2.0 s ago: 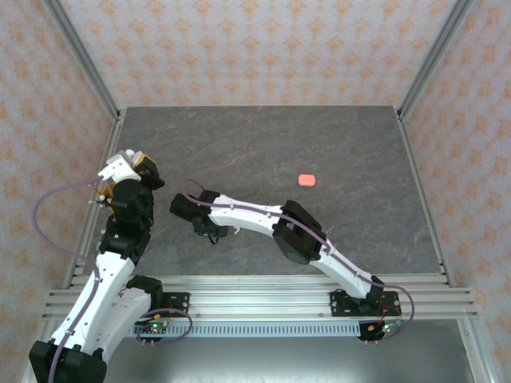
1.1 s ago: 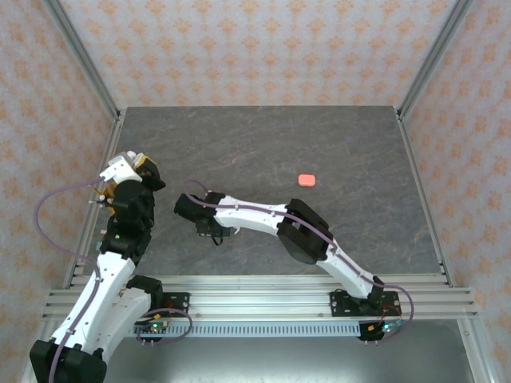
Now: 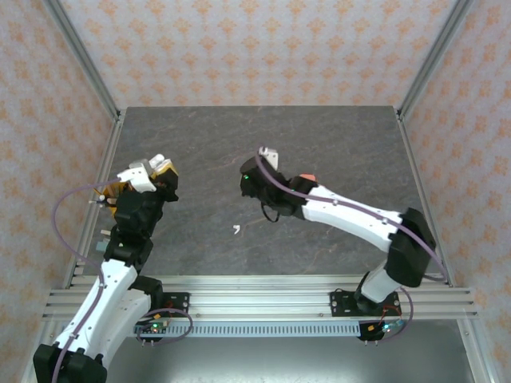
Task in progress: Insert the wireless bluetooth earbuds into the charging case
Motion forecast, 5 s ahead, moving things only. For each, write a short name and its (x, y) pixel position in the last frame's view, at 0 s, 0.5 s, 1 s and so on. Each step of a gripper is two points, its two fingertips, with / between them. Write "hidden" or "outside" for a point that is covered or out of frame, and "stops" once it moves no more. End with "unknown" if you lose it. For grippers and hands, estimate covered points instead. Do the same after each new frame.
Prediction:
white charging case: (159, 164) (197, 164) (232, 161) (247, 147) (256, 142) stops
robot's left gripper: (164, 166)/(170, 165) (201, 174)/(206, 176) (237, 164)/(242, 168) (254, 147)/(258, 151) (260, 146)/(265, 150) stops
robot's right gripper: (247, 179)/(252, 179) (246, 150)/(251, 150) (241, 145)/(245, 144) (249, 146)/(252, 145) (255, 142)/(258, 141) (254, 144)/(257, 143) (253, 141)/(256, 141) (254, 141)/(256, 140) (254, 144)/(256, 143) (253, 148)/(256, 146) (254, 152)/(261, 149)

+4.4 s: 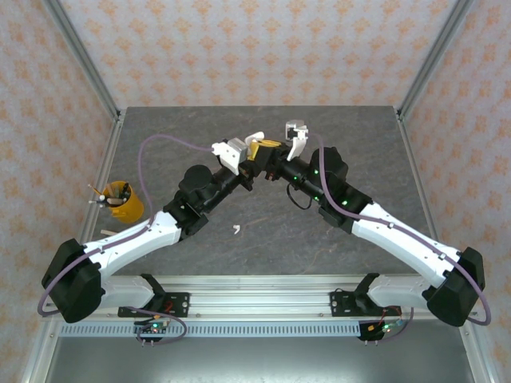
white charging case: (256, 141) (257, 143) (254, 142) (248, 143) (245, 151) (241, 160) (242, 160) (243, 161) (243, 161) (243, 161) (246, 165)
white earbud: hidden (263, 144) (262, 144) hidden hidden (247, 160) (248, 160) hidden hidden hidden hidden
robot's left gripper: (258, 145)/(263, 149) (258, 146)/(264, 150) (257, 145)/(263, 149) (252, 147)/(258, 150) (247, 157)/(252, 160) (244, 162)/(249, 165) (244, 163)/(250, 166) (246, 164)/(251, 167) stops
robot's right gripper: (253, 146)/(256, 145) (254, 151)/(260, 149) (253, 151)/(263, 148) (246, 148)/(257, 146) (242, 149)/(255, 149) (253, 147)/(266, 150) (251, 168)/(263, 172) (248, 169)/(260, 172) (245, 168)/(255, 171) stops

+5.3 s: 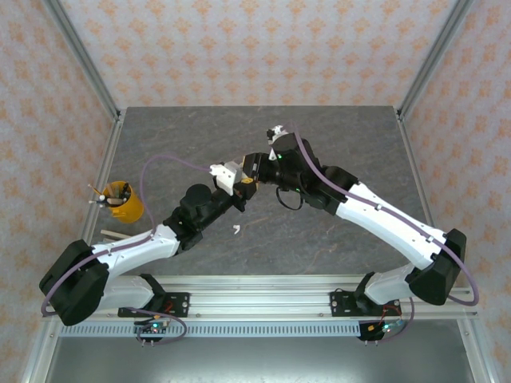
white charging case: (250, 169) (237, 167) (211, 160) (192, 153) (181, 150) (179, 152) (178, 152) (178, 152) (182, 153) (201, 160) (240, 166)
white earbud: hidden hidden (217, 160) (198, 152) (186, 149) (184, 151) (184, 151) (184, 151) (187, 152) (206, 160) (245, 167)
robot's left gripper: (252, 172)/(257, 176) (247, 174)/(252, 178) (210, 161)/(216, 164) (194, 155)/(200, 157) (184, 151)/(190, 152) (182, 154)/(188, 155) (182, 154)/(188, 155) (182, 154)/(188, 155) (184, 155)/(190, 156) (203, 162)/(208, 164) (245, 171)/(249, 174)
robot's right gripper: (245, 162)/(252, 163) (263, 158)/(270, 159) (261, 202)/(279, 204) (233, 220)/(252, 220) (230, 225)/(246, 225) (233, 225)/(245, 226) (233, 225)/(244, 226) (235, 226)/(242, 227) (247, 226)/(253, 226) (271, 187)/(278, 189) (282, 144)/(289, 145)

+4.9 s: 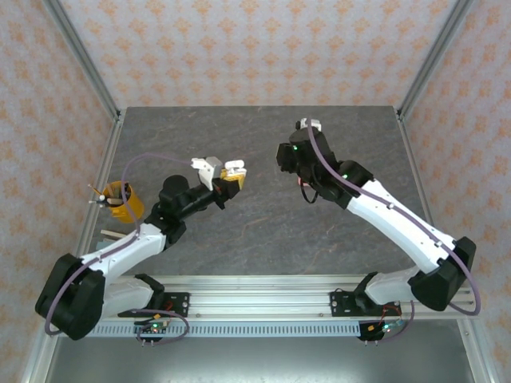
white charging case: (235, 169) (262, 156) (265, 152) (266, 151) (267, 150) (268, 150) (268, 150) (270, 150) (271, 148) stops
white earbud: (240, 170) (267, 157) hidden hidden hidden hidden hidden (275, 152) (276, 150) stops
robot's left gripper: (238, 172)/(242, 176) (265, 160)/(268, 164) (269, 156)/(272, 160) (271, 154)/(274, 159) (271, 154)/(274, 159) (272, 154)/(275, 159) (272, 155)/(275, 159) (272, 155)/(275, 159) (274, 152)/(277, 157) (277, 152)/(279, 157) (279, 152)/(282, 157)
robot's right gripper: (283, 149)/(291, 150) (276, 144)/(282, 143) (274, 142)/(280, 141) (272, 143)/(278, 141) (271, 144)/(277, 142) (268, 144)/(278, 141) (266, 143)/(283, 139) (282, 127)/(297, 128) (294, 132)/(299, 133) (284, 134)/(288, 135) (287, 138)/(290, 139)

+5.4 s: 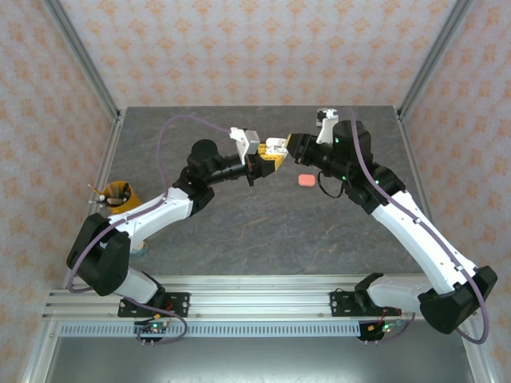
robot's right gripper: (288, 139)/(292, 139) (281, 140)/(284, 140) (295, 136)/(301, 138) (288, 139)/(293, 140) (284, 138)/(288, 140) (293, 135)/(300, 137) (285, 140)/(290, 141) (282, 141)/(287, 142) (285, 141)/(290, 142) (292, 125)/(297, 127) (277, 125)/(281, 126)

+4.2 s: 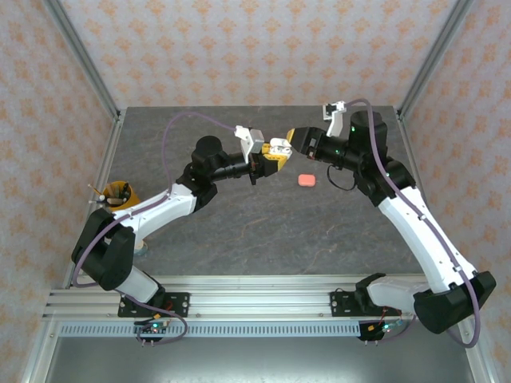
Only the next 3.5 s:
white charging case: (280, 148) (282, 150) (284, 152) (284, 147) (278, 177) (275, 184) stops
robot's left gripper: (283, 152)/(286, 157) (283, 152)/(286, 157) (286, 152)/(288, 157) (285, 148)/(289, 152) (280, 181)/(285, 181) (270, 186)/(280, 185) (233, 177)/(257, 171) (174, 170)/(205, 172)
robot's right gripper: (288, 135)/(294, 137) (286, 114)/(290, 115) (278, 135)/(282, 136) (314, 153)/(318, 155) (326, 175)/(331, 178) (328, 173)/(335, 177) (329, 161)/(356, 177) (356, 173)/(385, 186)

